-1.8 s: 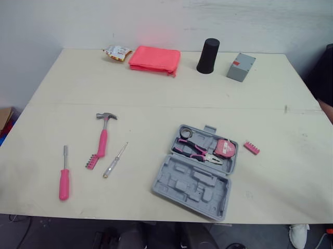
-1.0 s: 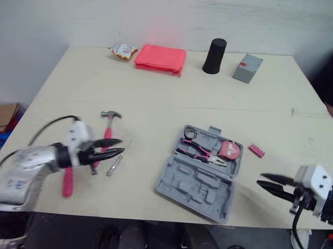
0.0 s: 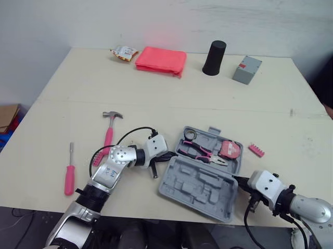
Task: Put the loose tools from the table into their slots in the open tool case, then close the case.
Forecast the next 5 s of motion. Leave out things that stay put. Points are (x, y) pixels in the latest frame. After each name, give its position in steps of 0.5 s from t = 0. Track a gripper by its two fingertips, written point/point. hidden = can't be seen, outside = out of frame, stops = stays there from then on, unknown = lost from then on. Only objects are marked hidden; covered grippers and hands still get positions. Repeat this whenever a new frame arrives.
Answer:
grey tool case: (201, 174) (193, 171) (185, 168) (184, 169) (182, 170) (179, 169) (181, 169) (183, 169) stops
clear tester screwdriver: (119, 159) (120, 158) (121, 158) (122, 158) (119, 161) (115, 162) (117, 161) (121, 159) (119, 161) (139, 147) (161, 159)
pink bit holder: (257, 150) (258, 151) (260, 152) (261, 153) (257, 151) (254, 150) (256, 151) (259, 152) (263, 154) stops
left gripper: (176, 154)/(176, 156) (167, 155)/(167, 157) (157, 157)/(157, 159) (145, 161)/(145, 163) (37, 142)/(57, 152) (11, 146)/(36, 159) (50, 156)/(74, 165) (97, 165)/(122, 170) (117, 160)/(122, 163) (143, 142)/(146, 147) (158, 155)/(160, 161)
right gripper: (233, 176)/(233, 178) (223, 170)/(223, 172) (213, 164)/(213, 165) (240, 162)/(240, 164) (315, 166)/(298, 181) (300, 147)/(280, 168) (257, 141)/(244, 168) (214, 139)/(208, 173) (217, 140)/(208, 173) (233, 142)/(220, 173) (238, 151)/(224, 181)

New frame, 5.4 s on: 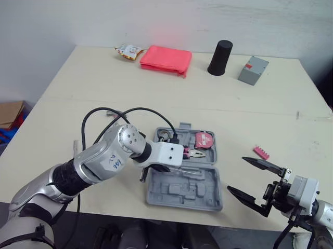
pink bit holder: hidden hidden hidden hidden hidden (101, 157) (103, 158) (104, 159) (98, 162) stops
left gripper: (170, 166)/(171, 171) (169, 164)/(169, 168) (171, 159)/(170, 173) (170, 154)/(170, 159) (174, 159)/(174, 162) (178, 163)/(178, 165) (179, 165)/(179, 168) (179, 163)/(179, 165) (104, 146)/(113, 156) outside outside
right gripper: (241, 158)/(227, 187) (240, 156)/(225, 186) (239, 154)/(224, 184) (237, 154)/(222, 185) (239, 155)/(224, 184) (240, 154)/(224, 183) (240, 152)/(225, 181) (247, 148)/(229, 176) (301, 159)/(281, 184) (332, 170)/(320, 191) (300, 157)/(290, 182)

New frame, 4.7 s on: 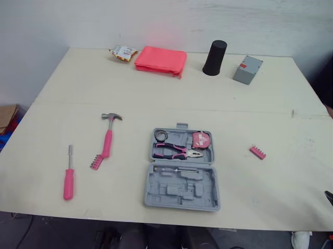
pink-handled hammer: (109, 134) (110, 133) (110, 132) (112, 130) (120, 114) (162, 156) (183, 179) (185, 179) stops
left gripper: outside outside (91, 130)/(113, 134) (106, 133)/(117, 135) (115, 118)/(124, 121) (153, 152)/(155, 162) (174, 172)/(173, 183) (179, 174)/(179, 182) (184, 172)/(184, 179) (189, 171)/(189, 175) (191, 173)/(190, 176)
right gripper: (332, 171)/(325, 191) (278, 148)/(266, 176) (238, 136)/(225, 168) (225, 136)/(213, 168) (231, 136)/(216, 168) (242, 151)/(229, 185) (244, 157)/(232, 191) (241, 154)/(228, 188) (243, 155)/(229, 189) (245, 156)/(230, 189) (246, 158)/(232, 191)

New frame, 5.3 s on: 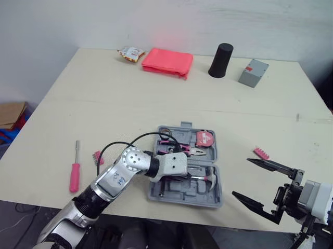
pink bit holder: (98, 158) (100, 164) (98, 164) (95, 164) (94, 163) (95, 162) (96, 161) (97, 161) (98, 162) (104, 157) (126, 141)
left gripper: (191, 175)/(190, 177) (191, 184)/(190, 186) (119, 169)/(129, 176) (46, 155)/(67, 166) (20, 146)/(49, 156) (62, 151)/(95, 156) (79, 163)/(112, 164) (85, 160)/(111, 159) (90, 161)/(107, 159) (100, 156)/(108, 156) (124, 138)/(131, 144)
right gripper: (247, 159)/(232, 192) (248, 156)/(232, 188) (280, 157)/(263, 186) (313, 158)/(294, 184) (301, 152)/(285, 178) (233, 139)/(225, 170) (223, 142)/(217, 174) (226, 144)/(218, 175) (229, 142)/(220, 174) (233, 142)/(222, 173) (240, 148)/(229, 179)

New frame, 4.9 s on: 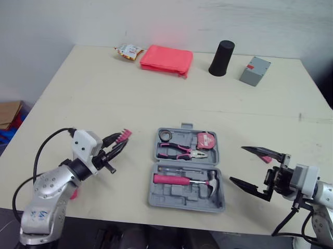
grey tool case: (187, 170) (188, 170) (188, 170) (189, 169) (191, 167) stops
clear tester screwdriver: (180, 170) (180, 170) (181, 170) (182, 169) (184, 167) stops
pink-handled hammer: (186, 181) (187, 181) (187, 181) (188, 180) (190, 178) stops
pink bit holder: (123, 136) (139, 159) (155, 182) (164, 189) (167, 187) (168, 185) stops
left gripper: (121, 134)/(128, 140) (137, 156)/(141, 163) (154, 179)/(155, 186) (165, 186)/(164, 193) (168, 183)/(168, 190) (170, 181)/(169, 188) (170, 178)/(169, 183) (170, 179)/(169, 181) (170, 179)/(169, 182) (152, 154)/(155, 165) (94, 137)/(107, 150)
right gripper: (241, 147)/(229, 178) (238, 151)/(225, 184) (235, 154)/(221, 190) (233, 150)/(218, 186) (231, 147)/(216, 182) (231, 149)/(216, 184) (232, 156)/(220, 192) (239, 166)/(226, 200) (241, 164)/(228, 197) (276, 159)/(257, 188) outside

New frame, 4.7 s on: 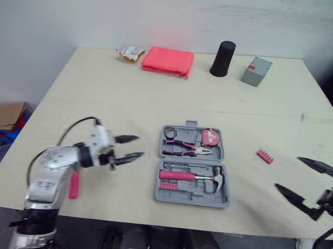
pink bit holder: (265, 157) (265, 156) (262, 154) (264, 155) (262, 154) (262, 154) (245, 163) (224, 175) (203, 187) (199, 185) (194, 183)
left gripper: (139, 137)/(144, 153) (64, 137)/(82, 148) (60, 120)/(81, 135) (142, 128)/(149, 155) (166, 143)/(168, 176) (170, 150)/(169, 184) (168, 155)/(166, 189) (164, 159)/(161, 194) (161, 163)/(157, 200) (158, 164)/(156, 200) (156, 166)/(154, 201)
right gripper: (298, 158)/(275, 184) outside (328, 163)/(301, 175) (288, 153)/(269, 165) (272, 151)/(256, 164) (264, 150)/(253, 160) (245, 159)/(238, 169) (223, 170)/(218, 181) (201, 181)/(199, 193) (197, 179)/(195, 191) (193, 177)/(191, 188)

